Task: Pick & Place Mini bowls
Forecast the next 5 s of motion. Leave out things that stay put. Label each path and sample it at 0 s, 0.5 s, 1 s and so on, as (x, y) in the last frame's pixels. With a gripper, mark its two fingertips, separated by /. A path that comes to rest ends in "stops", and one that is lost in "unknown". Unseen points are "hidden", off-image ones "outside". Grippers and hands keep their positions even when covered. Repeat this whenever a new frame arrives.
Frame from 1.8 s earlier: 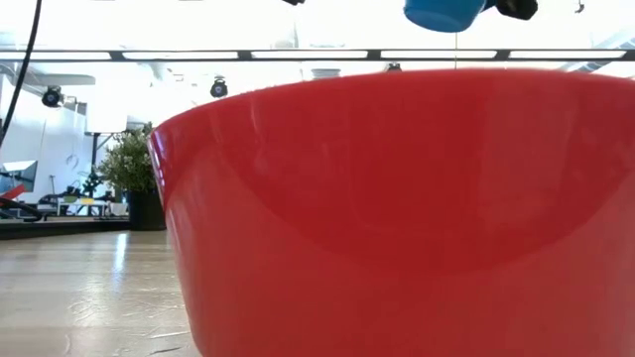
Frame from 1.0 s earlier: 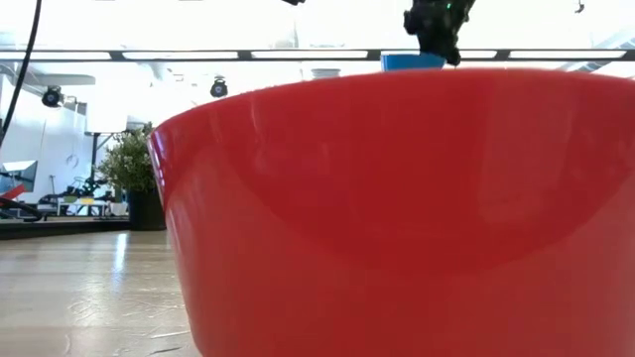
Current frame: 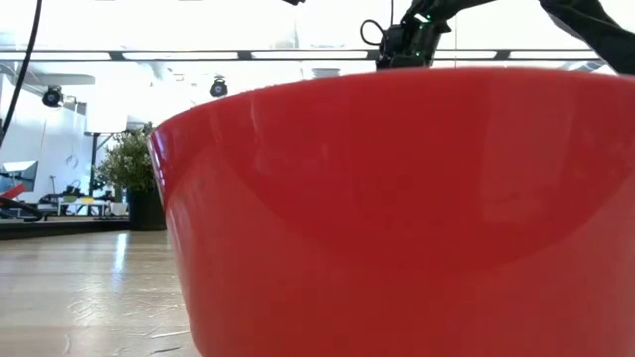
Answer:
robot's left gripper: outside outside outside outside (288, 33)/(295, 29) (287, 94)/(294, 91) (284, 146)/(291, 144) (277, 190)/(285, 189) (283, 195)/(291, 193) (287, 206)/(295, 205) (290, 214)/(297, 213)
robot's right gripper: (397, 117)/(397, 117) (397, 125)/(397, 126) (396, 125)/(396, 126) (397, 104)/(398, 108) (428, 14)/(428, 21) outside outside outside stops

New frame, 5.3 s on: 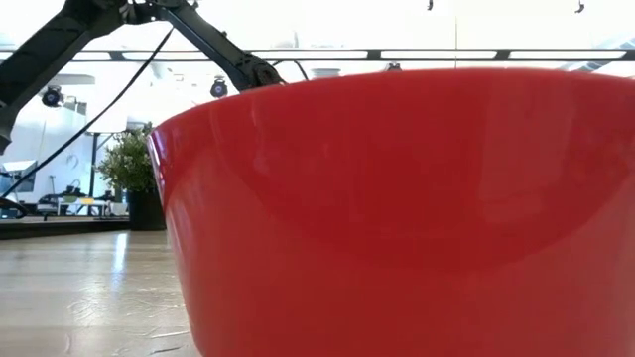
red mini bowl: hidden hidden (337, 39) (345, 17) (345, 20) (345, 20) (345, 23) (345, 27) (350, 29) (399, 39) (473, 55)
robot's left gripper: (293, 205)/(293, 204) (287, 124)/(287, 124) (312, 17)/(312, 17) (312, 3)/(312, 3) (314, 3)/(314, 3) (314, 1)/(314, 1) outside outside outside outside outside
robot's right gripper: outside outside outside outside outside outside (363, 20)/(365, 22) (365, 20)/(365, 20) (365, 23)/(366, 23) (410, 36)/(410, 36) (489, 51)/(489, 51)

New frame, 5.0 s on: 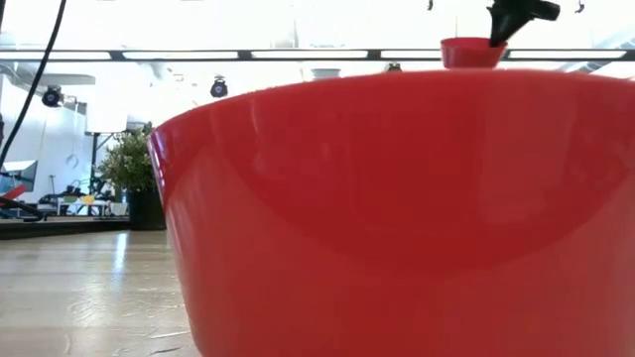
red mini bowl: (473, 55) (474, 65) (494, 46) (527, 41) (542, 65) (549, 76) hidden hidden hidden hidden hidden
robot's right gripper: (489, 51)/(489, 51) (489, 62)/(490, 62) (516, 44)/(516, 44) (552, 38)/(552, 38) (577, 67)/(578, 67) (578, 77)/(578, 77) (557, 93)/(557, 93) (553, 108)/(553, 108) (551, 116)/(552, 116) (548, 116)/(555, 117) (529, 94)/(544, 98)

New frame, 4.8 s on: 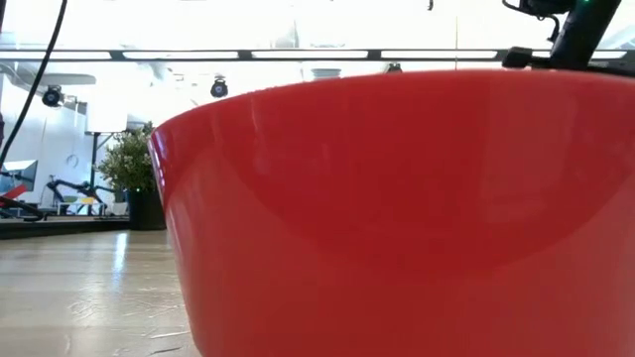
red mini bowl: (417, 223) (417, 223) (417, 223) (417, 223) (417, 223) (417, 223) (417, 223) (417, 223) (414, 215) (398, 174) (382, 134)
robot's left gripper: outside outside (266, 7)/(273, 7) (281, 21)/(286, 15) (297, 76)/(298, 65) (267, 119)/(260, 105) (280, 186)/(282, 169) (321, 169)/(330, 140) (334, 191)/(346, 168) (337, 217)/(351, 195) (376, 235)/(380, 229)
robot's right gripper: (535, 110)/(549, 113) (520, 58)/(525, 61) (513, 26)/(513, 27) outside outside outside outside outside stops

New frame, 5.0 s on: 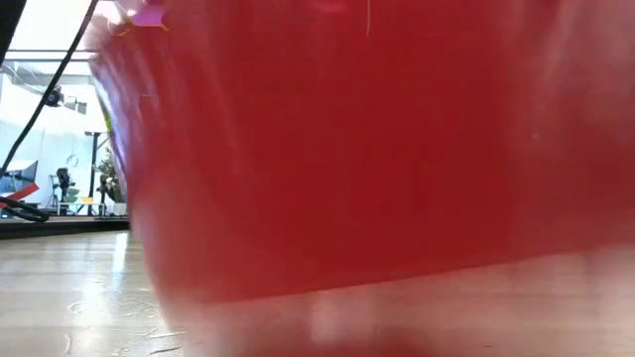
red mini bowl: (382, 134) (363, 74) (344, 14) (343, 16) (357, 28) (360, 24) (358, 31) (363, 34) (383, 36) (438, 48) (487, 72)
robot's left gripper: (376, 235)/(380, 229) (383, 80)/(383, 80) outside outside (317, 10)/(317, 10) (323, 4)/(323, 4) (324, 2)/(324, 2) outside outside outside outside
robot's right gripper: outside outside outside outside outside (386, 4)/(386, 10) (374, 24)/(376, 29) (375, 31)/(375, 31) (386, 38)/(386, 38) (452, 42)/(452, 42) (517, 66)/(517, 66)

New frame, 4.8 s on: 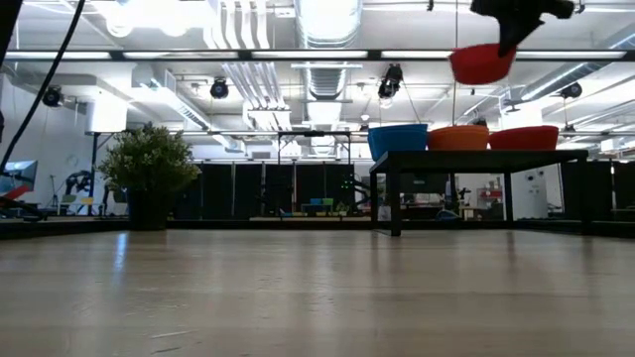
red mini bowl: (482, 64) (495, 83) (508, 101) (518, 115) (520, 117) (522, 119) (520, 125) (518, 130) stops
robot's right gripper: (498, 56)/(498, 56) (530, 72)/(530, 72) (534, 94)/(534, 94) (536, 103)/(537, 103) (531, 104)/(537, 102) (528, 103)/(536, 100) (526, 103)/(534, 101) (523, 99)/(533, 97) (538, 45)/(538, 45) outside outside

